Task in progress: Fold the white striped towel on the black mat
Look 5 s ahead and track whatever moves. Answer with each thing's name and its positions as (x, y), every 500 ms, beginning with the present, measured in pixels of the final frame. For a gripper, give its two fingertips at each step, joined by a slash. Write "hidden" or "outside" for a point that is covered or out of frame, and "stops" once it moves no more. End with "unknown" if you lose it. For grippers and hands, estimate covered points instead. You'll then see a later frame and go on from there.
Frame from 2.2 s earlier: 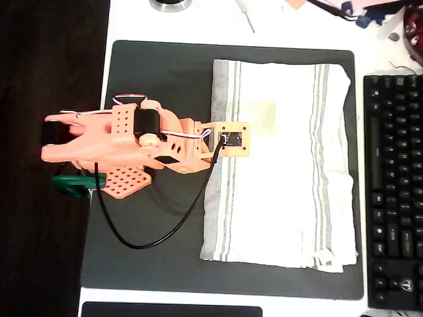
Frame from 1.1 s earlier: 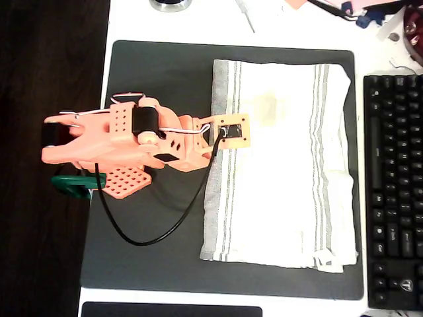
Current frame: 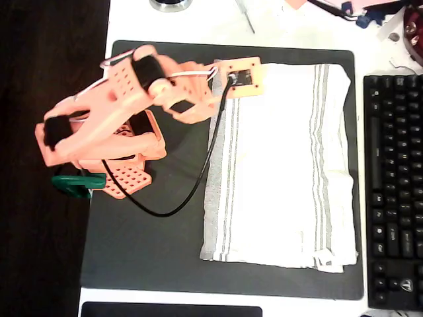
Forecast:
white striped towel: (280, 165) (280, 165) (280, 165) (280, 165) (280, 165) (278, 164) (276, 139) (277, 137) (278, 164) (277, 178) (277, 178)
orange robot gripper: (211, 100)/(215, 97) (242, 69)/(250, 66) (270, 69)/(293, 55) (272, 73)/(293, 57) (273, 74)/(286, 63) (270, 73)/(276, 68) (267, 45)/(272, 41) (279, 56)/(284, 54) (284, 148)/(290, 150) (257, 192)/(266, 198) (217, 179)/(228, 189)

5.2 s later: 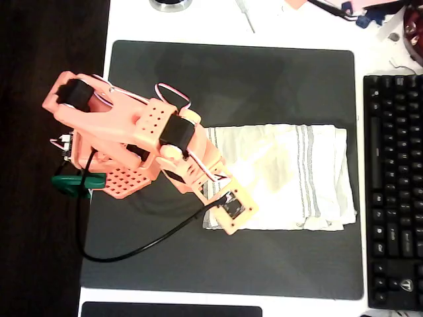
white striped towel: (277, 178) (277, 178) (277, 178) (267, 179) (265, 179) (266, 179) (266, 180) (254, 184) (252, 189) (268, 189) (298, 192)
orange robot gripper: (201, 174)/(213, 186) (198, 173)/(213, 188) (206, 174)/(214, 183) (202, 171)/(207, 176) (197, 167)/(208, 179) (193, 174)/(206, 188) (206, 177)/(211, 182) (204, 176)/(208, 180) (215, 176)/(220, 180) (270, 172)/(274, 176) (313, 177)/(318, 181)

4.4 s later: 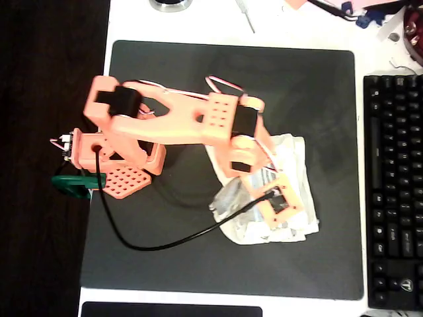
white striped towel: (262, 188) (294, 192) (312, 193) (305, 193) (281, 193) (276, 193) (276, 193) (272, 193) (243, 197) (265, 199) (297, 199)
orange robot gripper: (260, 171)/(265, 175) (307, 176)/(312, 180) (335, 181)/(340, 185) (331, 159)/(341, 167) (297, 143)/(311, 152) (253, 142)/(267, 151) (207, 171)/(221, 182) (204, 183)/(211, 190) (194, 181)/(199, 186) (258, 170)/(263, 174) (312, 176)/(317, 180)

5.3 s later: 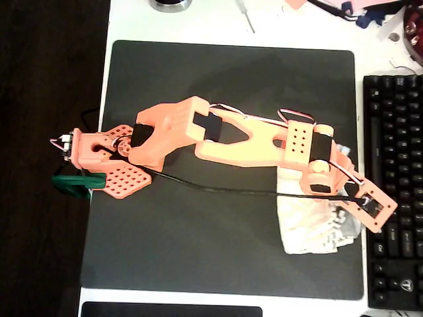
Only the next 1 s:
white striped towel: (316, 198) (310, 198) (303, 199)
orange robot gripper: (340, 183)/(346, 187) (321, 166)/(330, 171) (302, 150)/(314, 155)

